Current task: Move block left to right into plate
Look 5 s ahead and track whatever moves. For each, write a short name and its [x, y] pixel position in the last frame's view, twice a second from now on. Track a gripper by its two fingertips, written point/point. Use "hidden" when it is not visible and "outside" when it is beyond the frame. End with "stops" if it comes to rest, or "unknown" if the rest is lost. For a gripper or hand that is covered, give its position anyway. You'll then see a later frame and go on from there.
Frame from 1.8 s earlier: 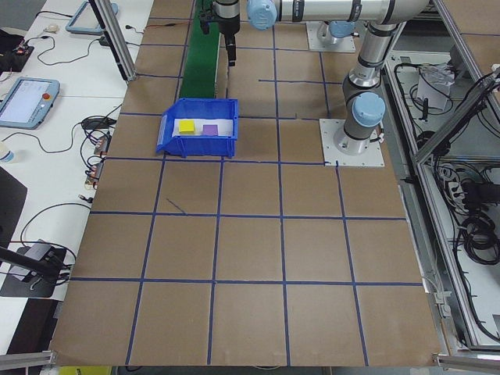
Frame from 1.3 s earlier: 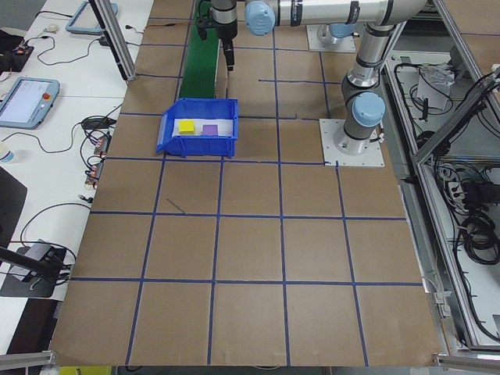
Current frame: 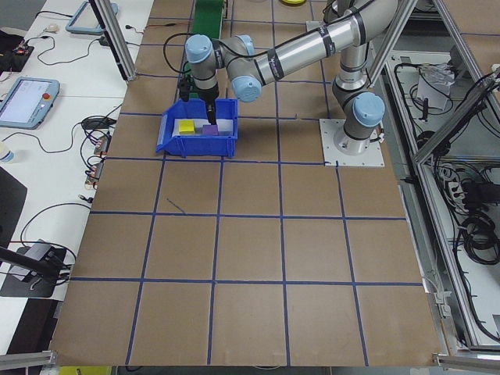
purple block: [210, 131] [210, 131] [210, 131] [210, 131] [210, 131] [210, 131] [210, 131] [210, 131] [211, 130] [210, 122] [208, 108]
robot's left gripper: [214, 124]/[213, 106] [214, 130]/[213, 113] [214, 133]/[212, 116] [213, 134]/[211, 117] [209, 134]/[207, 118] [209, 135]/[207, 119] [208, 135]/[206, 119] [207, 135]/[205, 119] [208, 135]/[207, 123] [208, 132]/[207, 127] [206, 119]/[205, 114]

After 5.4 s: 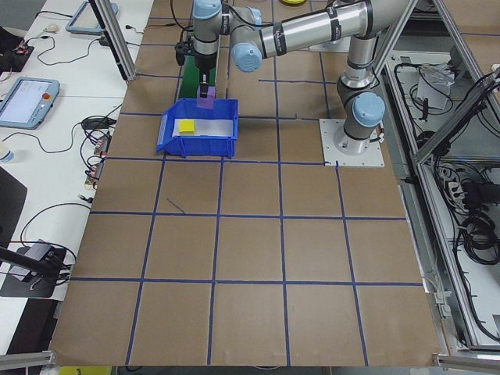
purple block: [206, 97] [205, 83] [203, 78] [201, 78] [198, 79] [199, 73] hidden hidden [202, 57] [202, 55] [203, 50]
yellow block: [187, 127] [187, 127] [187, 127] [187, 127] [187, 127] [187, 127] [187, 127] [186, 127] [186, 127] [188, 113] [193, 86]
robot's left gripper: [204, 96]/[204, 91] [202, 78]/[202, 72] [201, 76]/[201, 66] [200, 80]/[199, 63] [188, 79]/[189, 63] [175, 102]/[177, 85] [173, 121]/[175, 104] [179, 132]/[180, 116] [182, 134]/[183, 128] [178, 118]/[178, 112] [182, 83]/[183, 77]

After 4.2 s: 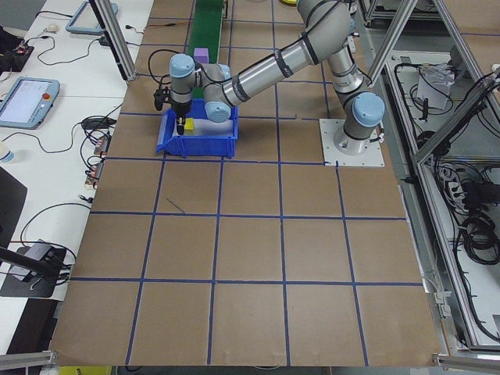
purple block: [202, 57] [202, 53] [203, 48] hidden hidden [205, 36] [205, 32] [205, 30] [206, 25] [207, 21] [207, 17]
yellow block: [186, 127] [190, 100] [195, 73] [199, 70] [200, 73] [200, 72] [201, 66] [201, 63] [202, 58] [203, 53] [203, 49]
robot's left gripper: [180, 130]/[181, 125] [179, 102]/[180, 96] [187, 70]/[188, 63] [195, 70]/[197, 62] [194, 79]/[198, 63] [189, 68]/[193, 52] [216, 69]/[217, 52] [224, 73]/[223, 56] [225, 71]/[224, 54] [226, 70]/[225, 53] [229, 68]/[228, 50]
robot's right gripper: outside outside outside outside outside outside outside outside [205, 2]/[206, 2] stops

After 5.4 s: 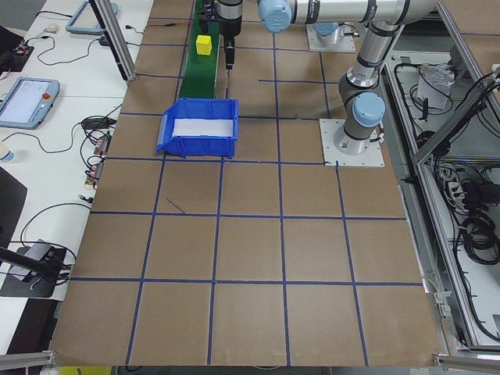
yellow block: [204, 45] [205, 41] [205, 38] [205, 34] [206, 30] [207, 26] [207, 23] [208, 19] [208, 15] [209, 12] [210, 9]
robot's right gripper: [206, 6]/[207, 6] [207, 9]/[208, 9] [210, 9]/[210, 9] outside outside outside outside outside outside outside outside

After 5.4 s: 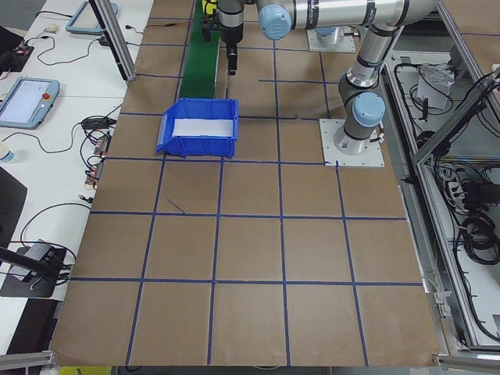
robot's right gripper: [206, 1]/outside [209, 6]/[211, 4] outside outside outside outside outside outside outside outside outside

